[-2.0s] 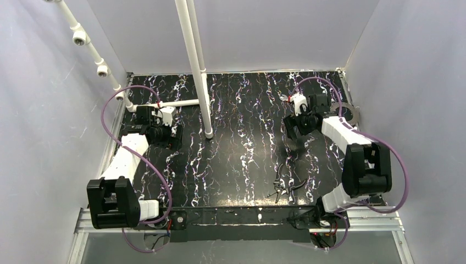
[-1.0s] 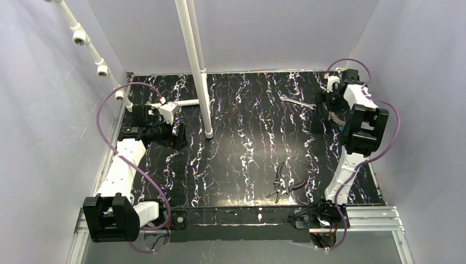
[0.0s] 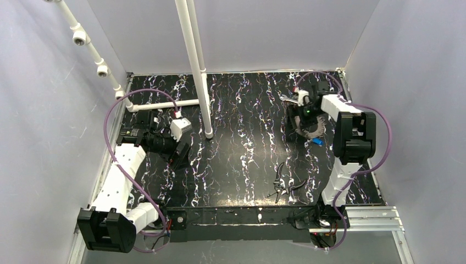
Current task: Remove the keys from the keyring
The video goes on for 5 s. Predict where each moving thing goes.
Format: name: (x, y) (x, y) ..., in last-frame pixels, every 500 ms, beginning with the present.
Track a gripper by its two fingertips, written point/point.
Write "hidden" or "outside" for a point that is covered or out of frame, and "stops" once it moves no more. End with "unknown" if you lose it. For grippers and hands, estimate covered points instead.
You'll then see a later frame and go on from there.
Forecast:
large flat metal keyring: (309, 126) (278, 137) (262, 143) (261, 143) (261, 143) (261, 143) (261, 143) (261, 143) (261, 145) (266, 146) (271, 146)
blue-headed key: (317, 141) (289, 152) (273, 159) (272, 160) (272, 160) (272, 160) (272, 160) (272, 160) (271, 163) (269, 166) (267, 165)
robot's left gripper: (177, 152)/(190, 166) (190, 161)/(197, 179) (214, 159)/(217, 181) (245, 146)/(247, 159) (245, 134)/(254, 142) (246, 130)/(255, 132) (244, 136)/(252, 136) (244, 136)/(250, 136) (248, 136)/(249, 136) (249, 137)/(250, 137) (260, 134)/(261, 134)
robot's right gripper: (286, 131)/(300, 128) (254, 145)/(264, 141) (258, 135)/(267, 133) (273, 130)/(285, 128) (276, 130)/(289, 128) (279, 129)/(292, 127) (280, 128)/(293, 127) (279, 128)/(293, 127) (278, 129)/(291, 127) (278, 129)/(289, 127) (280, 129)/(290, 123)

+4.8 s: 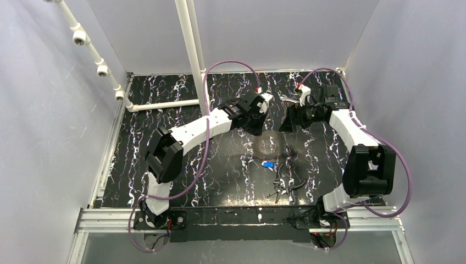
large flat metal keyring: (269, 145) (272, 148) (275, 149) (277, 149) (279, 146) (279, 137) (277, 125) (269, 122) (261, 116) (260, 106) (260, 100)
blue-headed key: (269, 166) (265, 164) (261, 164) (262, 163) (264, 161) (265, 153) (263, 141) (254, 136) (244, 130) (240, 123) (237, 121)
robot's left gripper: (260, 133)/(260, 134) (263, 136)/(264, 136) (267, 138)/(267, 139) (268, 137)/(269, 137) (268, 132)/(272, 137) (261, 117)/(272, 134) (223, 127)/(237, 148) (233, 128)/(247, 147) (237, 121)/(251, 141) (231, 115)/(246, 134) (232, 114)/(246, 132)
robot's right gripper: (279, 129)/(291, 123) (280, 132)/(289, 122) (276, 142)/(281, 128) (274, 145)/(277, 137) (275, 142)/(275, 142) (278, 128)/(278, 128) (276, 117)/(276, 117) (267, 114)/(267, 114) (259, 106)/(259, 106) (257, 95)/(257, 95) (259, 92)/(259, 92)

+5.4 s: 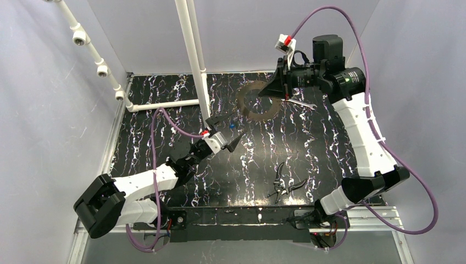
large flat metal keyring: (258, 101) (257, 102) (257, 102) (258, 109) (258, 122) (245, 137) (224, 154) (243, 150) (239, 157) stops
robot's left gripper: (235, 113)/(247, 129) (240, 116)/(245, 122) (242, 118)/(244, 120) (238, 123)/(238, 124) (230, 134)/(231, 135) (226, 144)/(226, 145) (226, 145)/(227, 146) (228, 145)/(228, 146) (231, 150)/(231, 151) (235, 148)/(236, 149) (238, 146)/(238, 147)
robot's right gripper: (258, 93)/(258, 93) (256, 94)/(256, 94) (256, 94)/(256, 94) (257, 102)/(257, 102) (258, 115)/(258, 115) (257, 130)/(257, 129) (256, 140)/(257, 137) (254, 144)/(255, 140) (251, 146)/(250, 138) stops

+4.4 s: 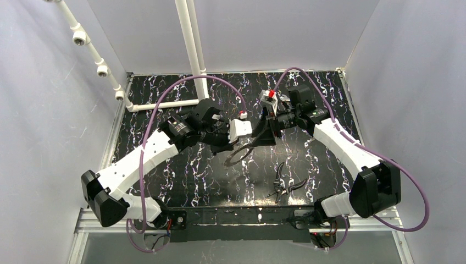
large flat metal keyring: (239, 155) (241, 156) (244, 157) (248, 153) (245, 153) (236, 166) (225, 171) (221, 163) (226, 165) (227, 160) (217, 160)
robot's left gripper: (234, 148)/(234, 149) (237, 145)/(237, 146) (237, 149)/(238, 150) (237, 147)/(238, 148) (237, 147)/(238, 148) (238, 153)/(238, 154) (231, 167)/(232, 167) (221, 163)/(222, 162) (223, 159)/(223, 158) stops
robot's right gripper: (251, 144)/(250, 136) (251, 144)/(250, 136) (252, 143)/(251, 133) (250, 142)/(249, 133) (249, 133)/(252, 124) (251, 133)/(254, 125) (251, 136)/(254, 128) (243, 142)/(245, 134) (230, 154)/(231, 145) (223, 154)/(223, 145) (222, 155)/(221, 152)

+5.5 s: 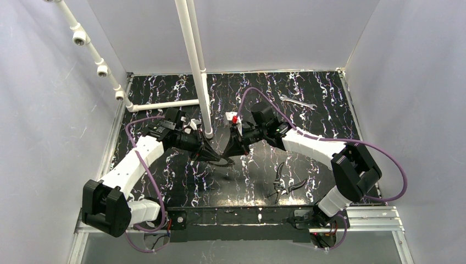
large flat metal keyring: (219, 160) (218, 160) (219, 160) (217, 158) (206, 165) stops
robot's left gripper: (220, 158)/(220, 158) (218, 156)/(219, 155) (217, 156)/(218, 156) (213, 160)/(213, 160) (212, 163)/(213, 163) (213, 163)/(214, 163) (214, 163)/(215, 163) (215, 163)/(215, 163) (215, 163)/(216, 163) (212, 160)/(213, 160) (208, 160)/(209, 160)
robot's right gripper: (222, 155)/(222, 155) (219, 150)/(219, 150) (219, 147)/(219, 147) (219, 147)/(219, 147) (223, 155)/(223, 152) (223, 161)/(223, 155) (217, 160)/(216, 152) (216, 162)/(215, 154) (215, 160)/(215, 154) (214, 156)/(214, 156) (214, 156)/(214, 156)

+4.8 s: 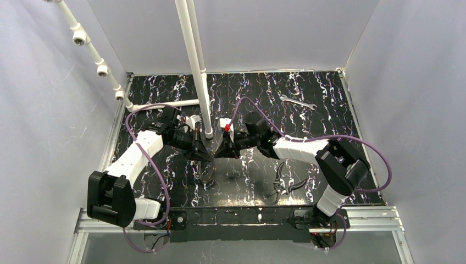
large flat metal keyring: (206, 168) (208, 167) (210, 166) (211, 166) (211, 166) (211, 166) (213, 163) (214, 162) (213, 159) (213, 155) (213, 150)
blue-headed key: hidden hidden hidden (213, 189) (213, 188) (215, 187) (214, 185) (213, 184) (210, 182) (209, 178) (209, 174)

